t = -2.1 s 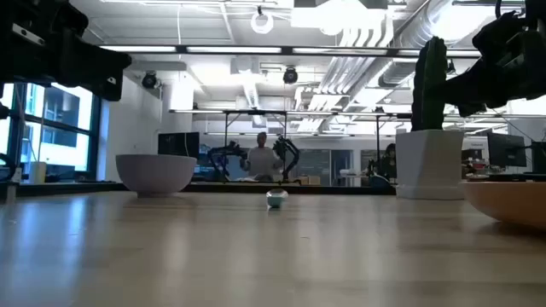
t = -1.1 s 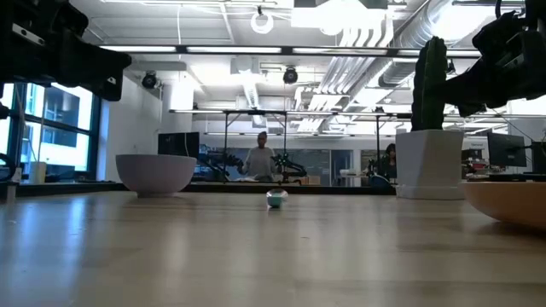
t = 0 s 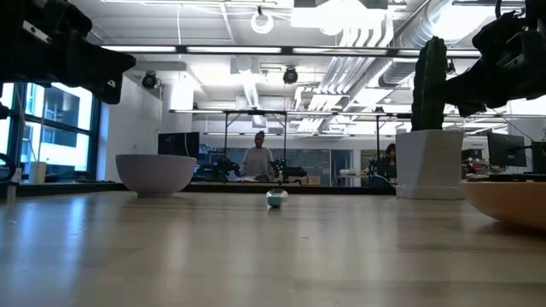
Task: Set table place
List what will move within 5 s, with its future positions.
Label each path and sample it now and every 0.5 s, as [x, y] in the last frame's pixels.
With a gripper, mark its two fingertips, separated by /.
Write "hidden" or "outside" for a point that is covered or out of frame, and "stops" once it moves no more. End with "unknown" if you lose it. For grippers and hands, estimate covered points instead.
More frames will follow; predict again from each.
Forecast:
robot's left gripper: [134, 61]/[134, 61] [142, 67]/[142, 67] [146, 72]/[146, 72] [146, 77]/[146, 77] stops
robot's right gripper: [423, 96]/[423, 96] [420, 76]/[420, 76] [421, 34]/[421, 34] [393, 30]/[393, 30] [412, 79]/[412, 79] [370, 82]/[370, 82] [297, 133]/[297, 133] [246, 175]/[246, 175] [247, 179]/[247, 179] [283, 147]/[283, 147] [339, 145]/[339, 145]

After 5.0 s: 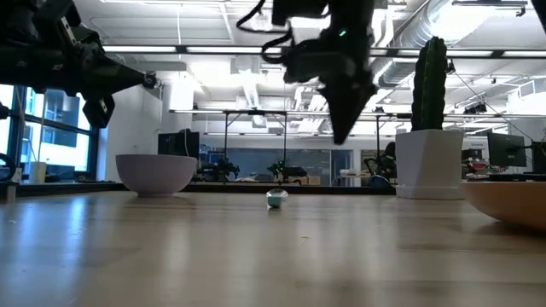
orange plate: [515, 204] [515, 204] [515, 204] [515, 204] [515, 203] [516, 200] [517, 197] [454, 197] [404, 201] [372, 208] [311, 214]
robot's left gripper: [144, 79]/[144, 79] [146, 96]/[146, 96] [146, 100]/[146, 100] stops
robot's right gripper: [339, 145]/[339, 145] [397, 55]/[397, 55] [501, 112]/[501, 113] [535, 145]/[529, 149] outside/[541, 179] [543, 188]/[532, 191] [538, 214]/[527, 214] [452, 207]/[452, 207] [405, 188]/[405, 188] [361, 187]/[361, 187] [330, 201]/[330, 201]

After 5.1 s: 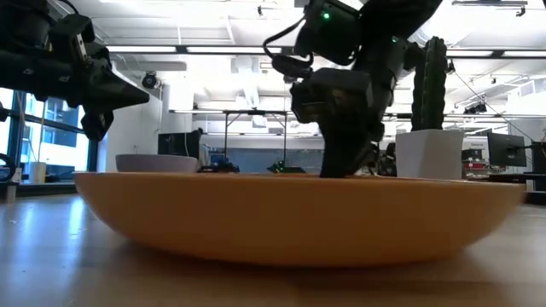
orange plate: [299, 216] [282, 213] [264, 210] [258, 209] stops
pale pink bowl: [156, 174] [156, 174] [156, 174] [156, 174] [156, 174] [156, 174] [156, 174] [160, 153] [190, 118] [225, 80] [237, 92]
robot's left gripper: [148, 100]/[148, 100] [148, 99]/[148, 99] [140, 74]/[140, 74] [147, 101]/[147, 101] [170, 131]/[168, 134] [163, 142]/[169, 144] [158, 169]/[162, 174] [163, 158]/[163, 158] [208, 61]/[208, 61] [232, 57]/[232, 57] [226, 83]/[226, 83]
robot's right gripper: [321, 197]/[321, 197] [317, 195]/[318, 196] [297, 166]/[300, 170] [292, 144]/[295, 148] [319, 80]/[321, 84] [347, 20]/[348, 24] [347, 21]/[348, 26] [347, 21]/[348, 25] [345, 31]/[346, 35] [350, 27]/[351, 31] [357, 10]/[358, 14]

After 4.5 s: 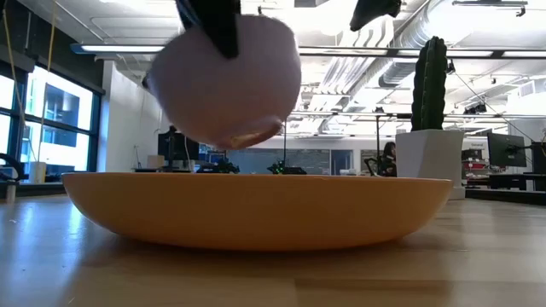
orange plate: [258, 209] [258, 209] [256, 209] [247, 208] stops
pale pink bowl: [225, 80] [237, 92] [244, 109] [230, 145] [242, 147] stops
robot's left gripper: [232, 57]/[232, 57] [226, 83]/[226, 83] [227, 102]/[227, 102] [195, 144]/[195, 144] [225, 109]/[205, 100] [203, 56]/[199, 52] [96, 64]/[98, 64] [54, 89]/[47, 86] [66, 78]/[57, 73] stops
robot's right gripper: [350, 27]/[351, 31] [357, 10]/[358, 14] [356, 10]/[358, 15] [356, 9]/[357, 14] [356, 8]/[358, 13] [348, 41]/[352, 44] [303, 98]/[308, 100] [261, 158]/[269, 161] [266, 172]/[274, 175] [270, 176]/[278, 178] [257, 168]/[265, 168]

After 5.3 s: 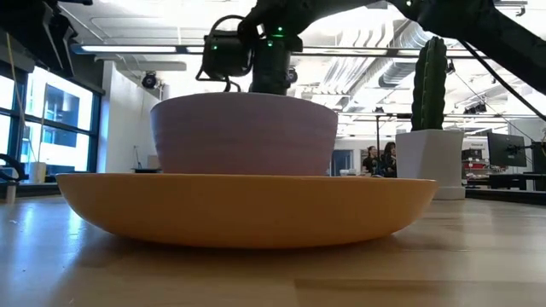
spoon with teal handle: hidden hidden hidden hidden hidden [310, 61] [317, 23] [329, 56] [338, 83] [337, 90] [340, 99]
robot's left gripper: [70, 76]/[58, 71] [70, 76]/[57, 71] [72, 76]/[59, 71] [72, 76]/[59, 71] [71, 76]/[58, 71] [73, 75]/[61, 69] [74, 73]/[66, 65] [77, 71]/[69, 62] stops
robot's right gripper: [256, 175]/[264, 176] [263, 176]/[279, 176] [260, 193]/[284, 191] [264, 208]/[277, 207] [265, 182]/[266, 182] [300, 48]/[301, 48] [351, 20]/[352, 21] [354, 75]/[354, 76] [326, 102]/[326, 103] [318, 110]/[318, 111] [319, 116]/[319, 116]

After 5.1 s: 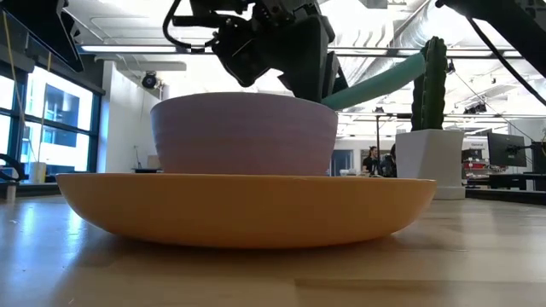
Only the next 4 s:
spoon with teal handle: [340, 101] [341, 100] [333, 95] [334, 100] [344, 99] [340, 102] [331, 107] stops
robot's left gripper: [81, 70]/[73, 62] [81, 70]/[73, 62] [80, 70]/[73, 62] [80, 70]/[73, 62] [81, 70]/[73, 62] [81, 70]/[74, 61] [81, 70]/[74, 61] [105, 62]/[101, 57] [137, 127]/[137, 127]
robot's right gripper: [320, 119]/[320, 120] [318, 119]/[322, 123] [309, 114]/[313, 120] [308, 118]/[313, 124] [323, 119]/[326, 125] [324, 119]/[328, 127] [309, 99]/[316, 110] [309, 72]/[310, 73] outside

